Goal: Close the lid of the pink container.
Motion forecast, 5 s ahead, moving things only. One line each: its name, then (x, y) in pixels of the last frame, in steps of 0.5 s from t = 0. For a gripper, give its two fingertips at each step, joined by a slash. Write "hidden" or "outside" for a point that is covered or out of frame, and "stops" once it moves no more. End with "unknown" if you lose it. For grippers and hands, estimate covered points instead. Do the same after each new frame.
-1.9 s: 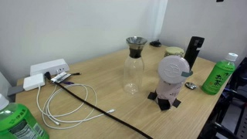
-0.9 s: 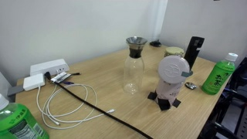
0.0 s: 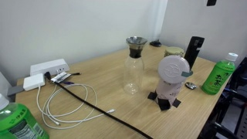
gripper: (210, 6)/outside (208, 6)/(210, 1) (204, 18)/(204, 21) (204, 23)/(204, 32) (204, 23)/(204, 34) (202, 30)/(201, 46) (194, 35)/(192, 50) (191, 44)/(190, 53) (190, 46)/(189, 60) (190, 47)/(187, 64) (187, 54)/(186, 63)

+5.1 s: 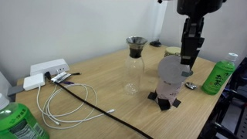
gripper: (186, 53)/(184, 63) (183, 44)/(182, 60) (178, 48)/(177, 64) (176, 53)/(175, 63) (175, 56)/(175, 60) (175, 55)/(175, 58) (176, 55)/(175, 58) (178, 54)/(177, 57) (182, 53)/(181, 56) (187, 51)/(185, 59) (188, 49)/(184, 58)

